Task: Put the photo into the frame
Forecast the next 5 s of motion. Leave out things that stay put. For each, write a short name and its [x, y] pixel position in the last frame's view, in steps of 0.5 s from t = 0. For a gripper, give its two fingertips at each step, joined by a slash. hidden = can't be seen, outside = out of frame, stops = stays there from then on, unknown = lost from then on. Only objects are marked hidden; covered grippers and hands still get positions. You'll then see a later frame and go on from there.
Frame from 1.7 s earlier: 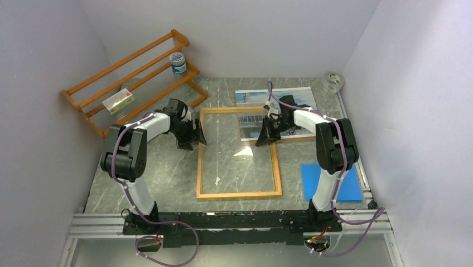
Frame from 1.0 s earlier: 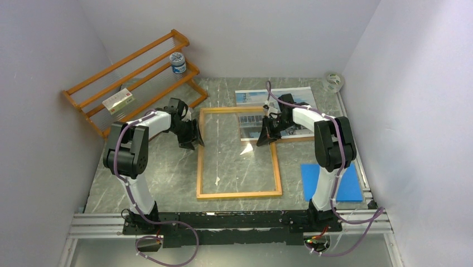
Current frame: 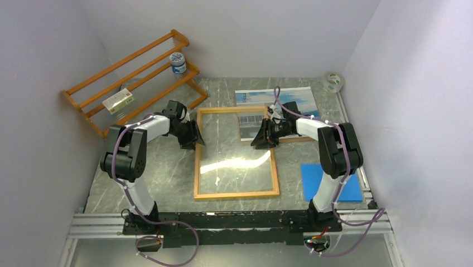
robot's left gripper: [196, 149]/[205, 144] [192, 149]/[205, 141] [186, 149]/[199, 140] [184, 148]/[196, 139] [187, 148]/[196, 141] [191, 148]/[197, 144] [193, 149]/[198, 147] [193, 149]/[198, 147] [193, 149]/[201, 147] [193, 149]/[206, 145] [193, 150]/[205, 145]
robot's right gripper: [251, 145]/[255, 147] [249, 141]/[251, 143] [249, 142]/[249, 142] [247, 140]/[249, 143] [247, 144]/[249, 147] [247, 148]/[250, 150] [248, 149]/[250, 152] [248, 149]/[255, 155] [260, 145]/[269, 151] [266, 148]/[278, 154] [259, 153]/[270, 158]

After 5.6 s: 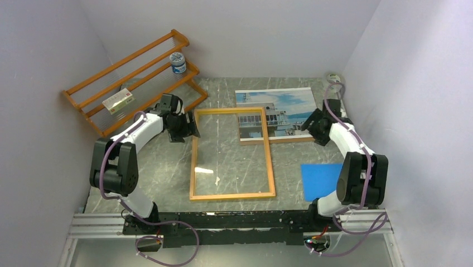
seaside photo with white back: [277, 114] [277, 114] [276, 112] [275, 111] [275, 109] [274, 108] [277, 105] [288, 98] [299, 91] [307, 85] [295, 90]
robot's left gripper: [185, 141]/[200, 136] [225, 114]/[236, 111] [262, 110]/[270, 109] [277, 119]/[285, 120] [275, 126]/[283, 128] [275, 127]/[282, 129] [275, 129]/[280, 131] [274, 129]/[280, 131] [263, 108]/[274, 111] [228, 100]/[242, 101] [227, 102]/[242, 109]
robot's right gripper: [304, 130]/[316, 141] [319, 129]/[327, 141] [321, 128]/[327, 138] [320, 124]/[325, 134] [315, 119]/[318, 128] [310, 116]/[311, 125] [305, 113]/[305, 121] [297, 114]/[297, 115] [312, 99]/[312, 99] [318, 70]/[318, 71] [298, 85]/[298, 85]

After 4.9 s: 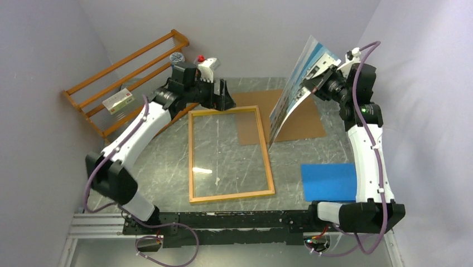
seaside photo with white back: [298, 89] [285, 93] [276, 100] [268, 114] [263, 122] [245, 135] [226, 150] [231, 150] stops
robot's left gripper: [221, 101]/[236, 105] [249, 111]/[264, 127] [256, 111]/[272, 126] [260, 108]/[264, 111] [260, 112]/[260, 112] [215, 116]/[215, 116] [207, 140]/[207, 140] [211, 141]/[211, 141] [189, 150]/[206, 144] [184, 153]/[201, 146] [192, 156]/[205, 149]
robot's right gripper: [304, 82]/[304, 82] [284, 95]/[284, 96] [277, 93]/[277, 93] [277, 90]/[277, 91] [272, 77]/[284, 95] [296, 70]/[308, 88] [285, 83]/[299, 99] [281, 96]/[295, 111] [274, 114]/[289, 128] [257, 137]/[275, 146] [251, 144]/[267, 151]

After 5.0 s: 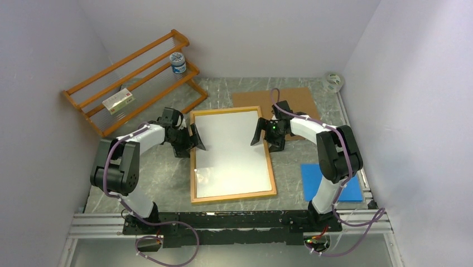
wooden picture frame: [230, 153] [225, 162] [223, 164] [223, 164] [223, 164] [226, 165] [230, 164] [230, 163] [227, 164] [214, 162] [213, 162]
seaside photo with white back: [230, 153] [225, 162] [223, 164] [223, 164] [223, 164] [226, 165] [230, 164] [230, 163] [227, 164] [214, 162] [213, 162]
brown backing board: [276, 115] [276, 115] [276, 115] [276, 115] [276, 115] [280, 113] [284, 110] [287, 108] [287, 108] [284, 109] [284, 109]
robot's left gripper: [192, 156]/[205, 149] [185, 167]/[199, 159] [177, 154]/[195, 146] [202, 112]/[217, 106] [223, 108]/[235, 101] [237, 108]/[245, 101] [246, 112]/[253, 107] [237, 112]/[247, 107] [215, 110]/[228, 106] [212, 113]/[225, 109] [208, 114]/[221, 110]
robot's right gripper: [251, 144]/[267, 151] [246, 154]/[263, 159] [263, 141]/[282, 148] [287, 127]/[299, 143] [290, 128]/[299, 145] [296, 121]/[303, 137] [301, 114]/[309, 130] [273, 131]/[285, 144] [253, 140]/[266, 150] [240, 138]/[252, 148] [245, 132]/[261, 139]

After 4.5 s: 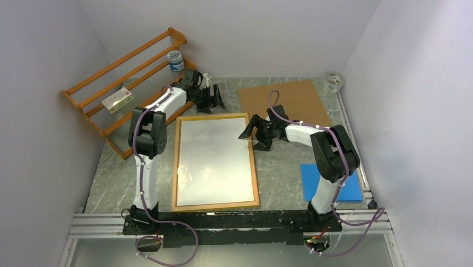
brown backing board: [284, 109] [284, 109] [284, 109] [284, 109] [287, 109] [291, 110] [294, 110] [294, 110] [294, 109] [295, 110] [300, 117]
robot's left gripper: [212, 113]/[225, 109] [208, 114]/[221, 110] [206, 110]/[219, 108] [205, 113]/[219, 112] [202, 115]/[215, 113] [201, 114]/[215, 112] [209, 99]/[221, 97] [210, 110]/[222, 107] stops
robot's right gripper: [239, 138]/[252, 148] [245, 130]/[261, 138] [233, 102]/[245, 106] [229, 106]/[239, 108] [235, 109]/[249, 110] [240, 112]/[255, 114] [251, 95]/[264, 99] [244, 89]/[257, 93] [243, 84]/[254, 89] [245, 83]/[255, 89] [249, 97]/[258, 103]

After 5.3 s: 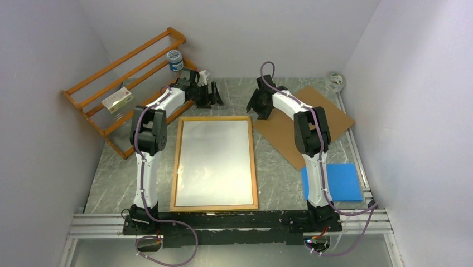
brown backing board: [304, 125] [304, 127] [304, 127] [304, 127] [304, 126] [305, 127] [300, 127] [287, 130] [277, 132] [274, 132] [273, 130]
robot's left gripper: [212, 108]/[224, 105] [229, 100]/[240, 97] [261, 113]/[271, 112] [258, 117]/[270, 117] [263, 123]/[272, 121] [264, 122]/[271, 120] [258, 122]/[267, 120] [246, 128]/[255, 129] [232, 132]/[245, 133] [223, 137]/[237, 138] [223, 139]/[230, 140]
robot's right gripper: [249, 112]/[259, 118] [275, 107]/[288, 118] [311, 143]/[320, 157] [313, 150]/[321, 165] [310, 146]/[317, 162] [312, 146]/[320, 160] [308, 143]/[317, 157] [294, 150]/[304, 163] [286, 150]/[296, 162] [288, 148]/[299, 161] [287, 145]/[296, 158]

